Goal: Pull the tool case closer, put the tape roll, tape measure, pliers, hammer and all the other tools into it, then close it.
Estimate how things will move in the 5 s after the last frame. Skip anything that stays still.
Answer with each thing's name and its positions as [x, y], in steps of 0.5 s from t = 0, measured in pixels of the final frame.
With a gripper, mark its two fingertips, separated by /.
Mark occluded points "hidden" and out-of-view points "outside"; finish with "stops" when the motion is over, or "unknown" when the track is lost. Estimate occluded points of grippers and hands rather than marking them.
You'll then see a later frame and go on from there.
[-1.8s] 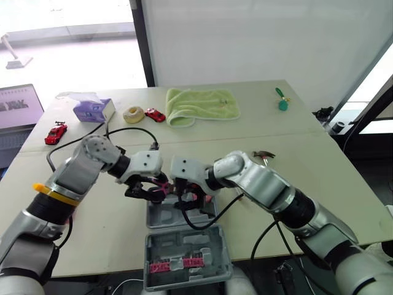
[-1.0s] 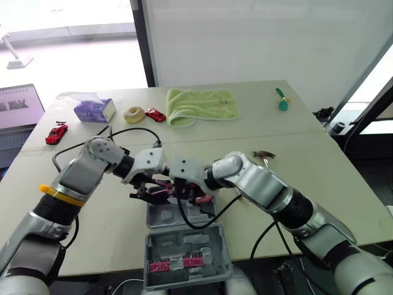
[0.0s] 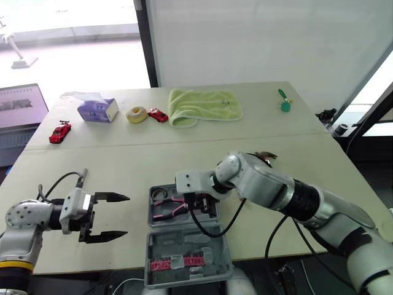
pink and black pliers: [179, 208] [179, 210] [176, 212] [176, 212] [176, 213] [176, 213] [177, 214] [180, 217] [181, 218] [183, 216] [185, 215]
pink-handled hammer: [272, 174] [271, 173] [270, 173] [270, 173] [270, 173] [269, 173] [270, 176] [270, 181] [272, 182] [275, 181] [278, 180]
left gripper: [130, 199]/[128, 232] [129, 194]/[127, 226] [130, 192]/[129, 224] [130, 191]/[129, 222] [128, 188]/[129, 219] [128, 187]/[129, 218] [128, 188]/[129, 218] [129, 189]/[131, 219] [136, 198]/[137, 223] [147, 212]/[145, 227] [157, 226]/[154, 231]
right gripper: [187, 203]/[188, 210] [187, 206]/[187, 212] [185, 207]/[185, 213] [186, 206]/[186, 215] [180, 204]/[181, 213] [176, 207]/[177, 212] [178, 210]/[178, 215] [181, 214]/[181, 218] [191, 217]/[191, 222] [205, 220]/[206, 225] [220, 223]/[221, 227]

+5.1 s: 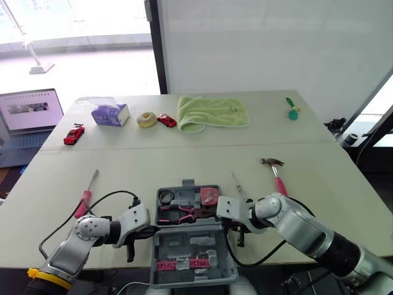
grey tool case: [192, 236] [195, 218] [196, 207] [189, 208] stops
pink and black pliers: [185, 214] [191, 199] [190, 191] [185, 191] stops
black tape roll: [166, 197] [174, 182] [173, 176] [168, 176] stops
pink tape measure: [209, 196] [215, 185] [212, 176] [208, 176] stops
left gripper: [159, 229]/[155, 232] [166, 209]/[162, 213] [168, 201]/[163, 205] [161, 201]/[157, 205] [161, 202]/[157, 206] [161, 202]/[157, 206] [141, 197]/[137, 201] [107, 189]/[108, 194] [98, 187]/[108, 195] [89, 184]/[107, 197] [122, 189]/[136, 211]
right gripper: [223, 224]/[223, 228] [222, 208]/[223, 213] [220, 198]/[221, 202] [215, 198]/[216, 202] [215, 197]/[216, 202] [215, 197]/[215, 202] [236, 191]/[237, 195] [272, 182]/[270, 187] [281, 183]/[270, 191] [290, 185]/[270, 196] [268, 186]/[247, 191]

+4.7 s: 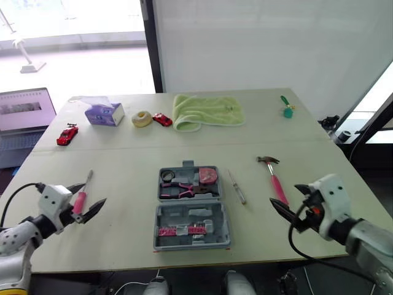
clear tester screwdriver: [238, 188] [239, 188] [237, 187] [242, 195] [242, 212] [243, 223] [243, 224] [243, 223] [245, 223] [250, 221] [259, 224]
left gripper: [86, 183]/[107, 198] [146, 192]/[155, 220] [146, 196]/[155, 224] [147, 197]/[157, 226] [149, 198]/[157, 227] [150, 199]/[156, 228] [152, 199]/[155, 232] [153, 193]/[156, 228] [153, 187]/[157, 221] [155, 183]/[161, 217] [157, 182]/[163, 215]
right gripper: [294, 186]/[270, 198] [251, 186]/[233, 186] [242, 186]/[227, 186] [244, 194]/[239, 195] [244, 211]/[239, 212] [252, 208]/[240, 209] [262, 199]/[238, 197] [257, 209]/[231, 207] [250, 217]/[236, 217] [253, 216]/[247, 216] [260, 221]/[256, 222]

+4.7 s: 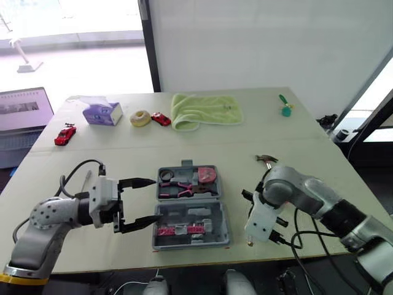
clear tester screwdriver: [254, 219] [262, 227] [255, 209] [254, 215] [255, 216] [253, 215] [244, 210] [213, 193] [192, 206] [184, 209] [182, 209]
pink-handled hammer: [273, 177] [282, 179] [276, 177] [276, 179] [278, 179] [276, 178] [276, 178] [275, 177] [273, 176] stops
left gripper: [157, 182]/[163, 215] [157, 182]/[163, 216] [159, 183]/[164, 216] [159, 183]/[164, 216] [159, 184]/[163, 218] [158, 185]/[163, 218] [154, 186]/[158, 219] [137, 189]/[142, 220] [139, 192]/[142, 224] [136, 194]/[140, 226] [131, 197]/[136, 229]
right gripper: [257, 213]/[251, 213] [263, 226]/[260, 229] [255, 206]/[252, 210] [250, 211]/[238, 213] [259, 214]/[244, 218] [256, 213]/[243, 217] [244, 207]/[240, 210] [211, 191]/[210, 196] [185, 204]/[185, 209] [176, 206]/[176, 211] [175, 207]/[175, 212]

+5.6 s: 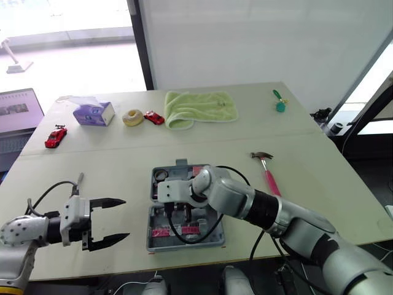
black tape roll: [161, 175] [162, 174] [161, 174] [161, 174] [163, 174] [166, 173] stops
pink-handled hammer: [268, 175] [270, 175] [270, 175] [270, 175] [270, 176] [274, 177] [275, 178] [276, 179] [275, 178] [271, 188] [265, 205]
left gripper: [127, 202]/[130, 234] [127, 201]/[130, 233] [131, 199]/[135, 230] [130, 199]/[134, 230] [131, 198]/[136, 230] [93, 193]/[105, 219] [37, 218]/[51, 224] [49, 213]/[66, 221] [115, 187]/[130, 211] [142, 179]/[154, 206] [144, 178]/[155, 205]
right gripper: [173, 208]/[173, 213] [171, 202]/[172, 223] [169, 202]/[170, 207] [174, 206]/[174, 210] [176, 209]/[176, 213] [222, 194]/[221, 199] [300, 204]/[282, 210] [315, 202]/[289, 205] [291, 184]/[270, 184] [280, 188]/[265, 189] [272, 206]/[260, 207]

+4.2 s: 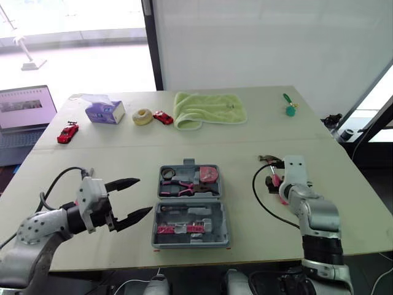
pink-handled hammer: [275, 178] [269, 195] [263, 212] [259, 222] [259, 221] [259, 222] [259, 222] [259, 220] [258, 219] stops
left gripper: [141, 179]/[153, 207] [143, 179]/[154, 206] [145, 178]/[156, 204] [148, 178]/[158, 203] [153, 183]/[160, 211] [163, 191]/[170, 222] [168, 183]/[174, 215] [167, 182]/[175, 213] [168, 180]/[176, 210] [172, 177]/[179, 208] [175, 174]/[182, 205]
right gripper: [286, 178]/[267, 178] [277, 195]/[263, 196] [269, 213]/[259, 214] [265, 223]/[254, 225] [271, 192]/[256, 205] [270, 186]/[244, 183] [262, 204]/[241, 204] [266, 202]/[255, 201] [266, 203]/[261, 203] [259, 210]/[254, 212] [252, 216]/[247, 220]

